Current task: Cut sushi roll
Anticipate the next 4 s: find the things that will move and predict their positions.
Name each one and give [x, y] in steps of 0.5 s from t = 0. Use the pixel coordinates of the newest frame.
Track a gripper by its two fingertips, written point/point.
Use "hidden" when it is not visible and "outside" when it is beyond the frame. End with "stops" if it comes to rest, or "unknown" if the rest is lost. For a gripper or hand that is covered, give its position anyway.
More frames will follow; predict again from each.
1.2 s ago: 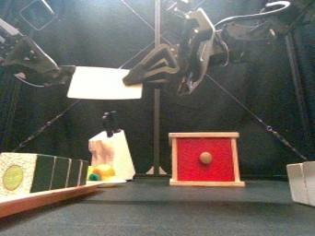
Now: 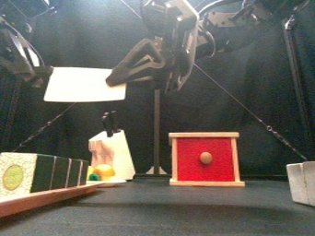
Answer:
toy cleaver with white blade and black handle: [80, 84] [77, 97] [71, 122] [68, 129] [65, 134] [61, 138] [56, 147] [51, 157] [50, 161]
left gripper: [35, 82]/[41, 84] [26, 94]/[33, 97] [15, 112]/[26, 117] [10, 118]/[22, 123] [7, 122]/[20, 126] [3, 126]/[16, 131] [1, 134]/[10, 138] [0, 144]/[4, 149] [0, 150]/[2, 154]
right gripper: [106, 82]/[109, 83] [105, 96]/[109, 97] [102, 126]/[106, 126] [99, 134]/[103, 134] [97, 139]/[101, 139] [93, 144]/[97, 144] [89, 155]/[93, 154] [87, 164]/[91, 163] [86, 167]/[91, 165]

